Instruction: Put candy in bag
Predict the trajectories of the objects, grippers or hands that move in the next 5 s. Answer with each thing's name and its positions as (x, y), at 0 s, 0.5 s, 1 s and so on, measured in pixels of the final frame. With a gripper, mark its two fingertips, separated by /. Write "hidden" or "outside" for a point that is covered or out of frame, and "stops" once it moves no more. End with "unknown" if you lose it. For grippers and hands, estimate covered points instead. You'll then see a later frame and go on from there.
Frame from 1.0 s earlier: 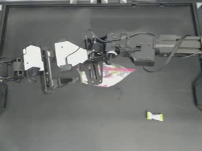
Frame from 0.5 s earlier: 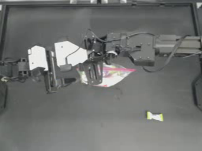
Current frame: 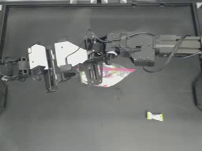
left gripper: (79, 74)/(77, 62) (80, 71)/(78, 65) (80, 70)/(80, 67) (80, 70)/(80, 69) (77, 71)/(77, 69) (77, 72)/(77, 70) stops
right gripper: (81, 69)/(81, 67) (81, 69)/(81, 67) (81, 69)/(81, 67) (82, 70)/(81, 67) (81, 70)/(81, 68) (88, 71)/(88, 69) (96, 71)/(96, 68) (105, 71)/(105, 68) (113, 70)/(113, 68) (120, 71)/(120, 68) (124, 71)/(124, 69)

